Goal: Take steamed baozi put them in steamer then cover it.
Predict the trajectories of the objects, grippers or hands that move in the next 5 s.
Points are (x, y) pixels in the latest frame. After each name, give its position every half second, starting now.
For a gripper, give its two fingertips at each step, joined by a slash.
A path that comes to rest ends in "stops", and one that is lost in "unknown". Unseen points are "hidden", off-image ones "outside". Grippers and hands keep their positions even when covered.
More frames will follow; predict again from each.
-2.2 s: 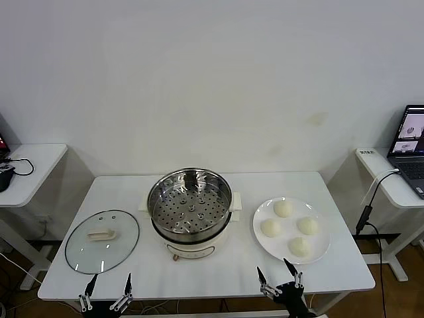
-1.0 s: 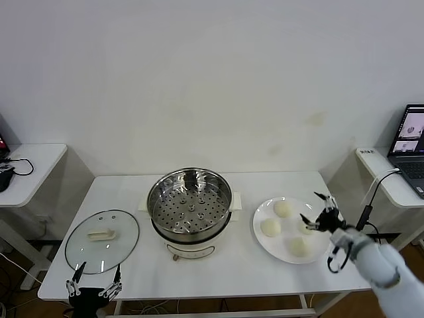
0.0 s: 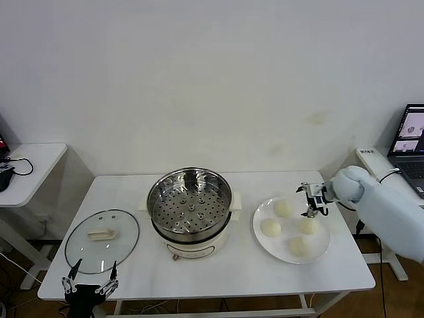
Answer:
white steamed baozi: (283, 208) (283, 208) (283, 208) (284, 207) (288, 203) (280, 180) (245, 155) (206, 165) (191, 184) (186, 188) (184, 189)
robot's left gripper: (83, 260)/(117, 262) (81, 262)/(115, 263) (81, 262)/(115, 264) (81, 262)/(115, 264) (83, 261)/(116, 263) (85, 258)/(118, 261) (81, 255)/(115, 257) (75, 249)/(109, 251) (73, 246)/(108, 248) stops
robot's right gripper: (296, 195)/(300, 216) (287, 198)/(291, 219) (282, 199)/(285, 217) (284, 202)/(287, 216) (287, 196)/(290, 209) (274, 166)/(278, 181) (232, 144)/(237, 160) (196, 163)/(206, 177) (183, 182)/(197, 192) (180, 185)/(195, 191) (180, 179)/(202, 188)

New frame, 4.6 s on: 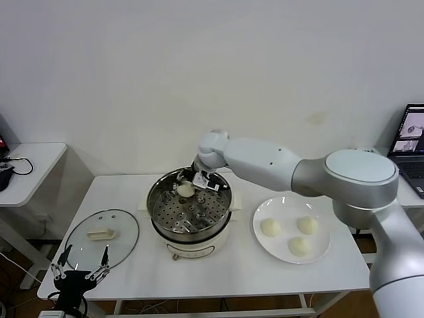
white steamed baozi: (271, 227) (271, 227) (271, 227) (271, 227) (271, 227) (271, 227) (271, 227) (270, 227) (273, 224) (266, 193) (248, 167)
robot's left gripper: (73, 246)/(108, 247) (72, 246)/(107, 247) (71, 240)/(106, 242) (71, 236)/(106, 239) (72, 238)/(107, 240) (69, 239)/(104, 242) (68, 240)/(103, 242) (67, 241)/(102, 243) (67, 240)/(102, 242) (71, 237)/(106, 240) (69, 235)/(105, 238)
robot's right gripper: (180, 184)/(196, 191) (182, 175)/(203, 186) (214, 156)/(230, 177) (272, 185)/(282, 208) (286, 210)/(295, 234) (276, 215)/(283, 237) (269, 217)/(275, 237) (269, 219)/(274, 235) (273, 218)/(276, 231) (275, 190)/(279, 204) (240, 158)/(243, 174)

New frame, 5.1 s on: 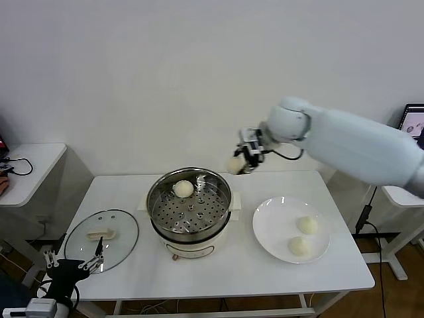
white steamed baozi: (236, 165) (194, 187) (168, 203) (166, 208) stops
robot's right gripper: (227, 159)/(230, 175) (182, 182)/(184, 198) (168, 197)/(170, 213) (167, 198)/(169, 217) (184, 181)/(190, 204) (245, 176)/(254, 200) (299, 206)/(309, 231) (310, 228)/(319, 253) (304, 234)/(312, 257) (298, 238)/(305, 257) (300, 239)/(305, 255)

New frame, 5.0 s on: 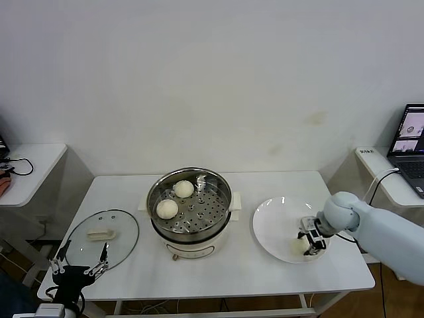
white steamed baozi: (301, 245) (278, 220) (256, 194) (233, 169) (210, 193) (192, 214) (194, 219) stops
robot's left gripper: (72, 241)/(107, 244) (73, 239)/(108, 241) (73, 236)/(108, 239) (69, 236)/(105, 239) (62, 236)/(98, 238) (61, 237)/(97, 238) (63, 237)/(99, 239) (62, 236)/(98, 238) (63, 232)/(99, 234) (68, 231)/(104, 234) (66, 234)/(102, 238)
robot's right gripper: (300, 239)/(305, 255) (301, 223)/(306, 238) (281, 178)/(284, 193) (229, 162)/(235, 178) (196, 191)/(206, 205) (186, 210)/(199, 221) (187, 216)/(203, 226) (184, 205)/(206, 221) (214, 174)/(228, 196) (282, 178)/(290, 201) (312, 203)/(318, 226)

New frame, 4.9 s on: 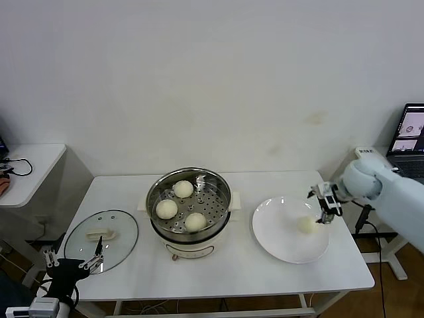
white steamed baozi: (307, 225) (307, 225) (308, 224) (308, 223) (305, 213) (283, 185) (237, 171) (208, 187) (205, 198) stops
robot's right gripper: (310, 199)/(316, 222) (314, 210)/(319, 233) (309, 214)/(313, 234) (308, 219)/(310, 233) (308, 212)/(310, 225) (287, 174)/(290, 188) (237, 160)/(240, 176) (205, 182)/(207, 198) (208, 191)/(209, 206) (208, 186)/(210, 207) (212, 169)/(212, 193)

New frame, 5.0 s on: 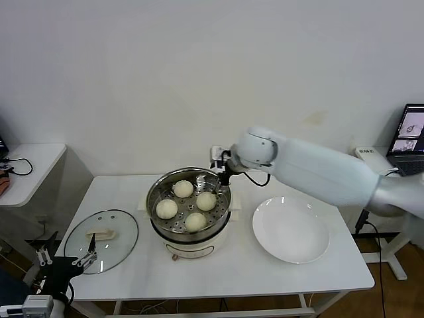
robot's left gripper: (59, 232)/(95, 234) (60, 232)/(96, 234) (61, 232)/(95, 236) (63, 230)/(87, 244) (87, 231)/(94, 247) (94, 223)/(96, 239) (94, 219)/(94, 236) (93, 215)/(94, 231) (95, 213)/(95, 229) (94, 211)/(96, 228) (96, 207)/(98, 224)
robot's right gripper: (212, 169)/(212, 193) (225, 150)/(213, 174) (279, 162)/(255, 177) (336, 211)/(307, 217) (353, 230)/(322, 233) (358, 238)/(326, 241) (360, 242)/(328, 245) (361, 245)/(329, 248) (360, 246)/(328, 249) (357, 248)/(326, 250) (355, 249)/(325, 251)

